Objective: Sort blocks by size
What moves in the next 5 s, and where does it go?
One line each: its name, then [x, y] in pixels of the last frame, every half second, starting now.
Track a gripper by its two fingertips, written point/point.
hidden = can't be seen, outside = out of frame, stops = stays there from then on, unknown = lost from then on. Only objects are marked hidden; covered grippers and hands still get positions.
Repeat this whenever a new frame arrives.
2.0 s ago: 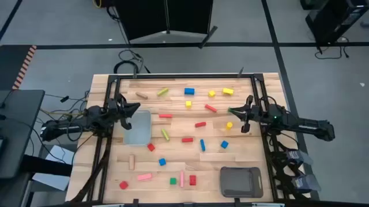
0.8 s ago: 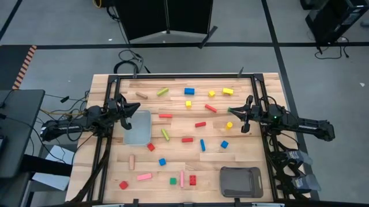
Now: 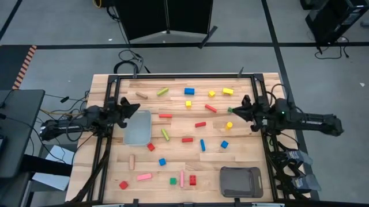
green cube: [230, 110] [230, 110] hidden hidden hidden hidden hidden hidden [179, 112] [146, 125] [141, 134]
robot's right gripper: [231, 111]/[231, 110] [229, 109]/[229, 109] [228, 110]/[235, 106] [225, 111]/[235, 109] [226, 111]/[233, 111] [227, 111]/[233, 111] [227, 110]/[232, 110] [215, 108]/[219, 108] [174, 115]/[177, 112] [141, 129]/[144, 124] [137, 129]/[142, 120]

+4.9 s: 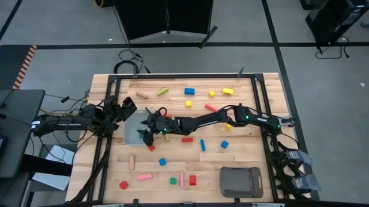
robot's left gripper: [137, 108]/[136, 109] [138, 110]/[138, 111] [150, 111]/[150, 111] [153, 100]/[154, 102] [168, 96]/[170, 98] [183, 105]/[184, 107] [171, 111]/[172, 114] [164, 107]/[165, 110] [162, 104]/[163, 108] [167, 112]/[169, 119] [168, 115]/[169, 122]
robot's right gripper: [137, 131]/[141, 123] [152, 118]/[157, 110] [194, 108]/[200, 103] [212, 107]/[217, 102] [210, 111]/[215, 105] [213, 113]/[217, 107] [220, 113]/[224, 106] stops

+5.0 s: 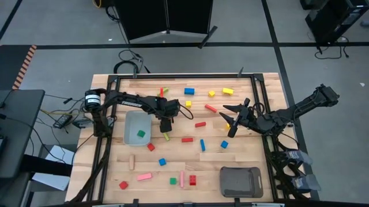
red cylinder block: hidden hidden hidden [193, 122] [206, 132] [223, 154] [231, 169] [232, 173] [234, 174] [240, 178] [243, 179]
robot's left gripper: [168, 115]/[169, 122] [168, 117]/[169, 120] [173, 116]/[174, 119] [191, 119]/[192, 123] [210, 130]/[211, 134] [227, 155]/[227, 159] [234, 170]/[233, 174] [234, 172]/[233, 176] [233, 170]/[232, 179] [222, 147]/[222, 155] [177, 117]/[179, 124]
robot's right gripper: [219, 113]/[223, 106] [219, 112]/[223, 106] [220, 112]/[223, 106] [222, 109]/[226, 102] [228, 115]/[230, 107] [233, 122]/[233, 113] [237, 127]/[236, 117] [237, 127]/[237, 117] [237, 127]/[237, 117] [236, 127]/[235, 117] [220, 113]/[224, 105]

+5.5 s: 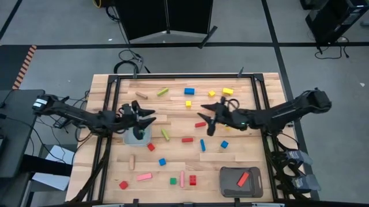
robot's left gripper: [155, 111]/[156, 118] [155, 114]/[156, 120] [155, 115]/[157, 121] [155, 115]/[156, 122] [154, 115]/[155, 121] [154, 116]/[155, 122] [152, 116]/[152, 123] [150, 116]/[151, 123] [150, 116]/[151, 123] [150, 116]/[151, 122] [153, 118]/[154, 125]
robot's right gripper: [196, 113]/[200, 106] [175, 120]/[178, 112] [161, 131]/[164, 123] [160, 140]/[163, 132] [164, 139]/[168, 131] [162, 137]/[167, 128] [161, 134]/[166, 126] [161, 137]/[166, 128] [162, 139]/[167, 130] [158, 141]/[162, 131] [162, 147]/[164, 136]

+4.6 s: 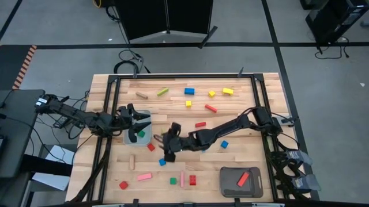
blue cube: [163, 162] [163, 162] [163, 162] [163, 162] [163, 162] hidden hidden hidden hidden [152, 154] hidden
robot's left gripper: [150, 116]/[151, 122] [153, 118]/[154, 125] [156, 120]/[158, 127] [163, 124]/[165, 131] [161, 127]/[162, 135] [156, 128]/[157, 135] [156, 127]/[157, 135] [155, 126]/[157, 134] [155, 126]/[157, 133] [153, 125]/[154, 133] [148, 125]/[149, 133]
robot's right gripper: [159, 147]/[161, 137] [164, 144]/[166, 133] [180, 136]/[184, 127] [183, 137]/[187, 128] [164, 160]/[164, 149] [161, 171]/[159, 160] [164, 167]/[163, 156] [164, 166]/[162, 156] [163, 164]/[162, 159] [145, 150]/[145, 144] [140, 139]/[142, 130]

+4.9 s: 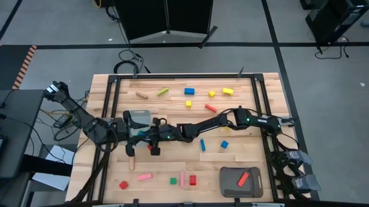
light green stick block: hidden [165, 135] [165, 135] hidden hidden hidden hidden [216, 150] [219, 158] [224, 171] [229, 184]
robot's left gripper: [149, 125]/[150, 133] [146, 125]/[148, 133] [150, 122]/[152, 129] [166, 126]/[167, 133] [168, 132]/[165, 138] [167, 132]/[165, 137] [175, 130]/[175, 132] [212, 143]/[211, 145] [230, 167]/[229, 170] [231, 181]/[230, 184] [234, 172]/[229, 180]
robot's right gripper: [141, 139]/[141, 132] [143, 136]/[146, 124] [181, 120]/[185, 110] [208, 117]/[212, 107] [208, 119]/[212, 109] [209, 119]/[212, 109] [211, 121]/[215, 111] [221, 126]/[225, 114] stops

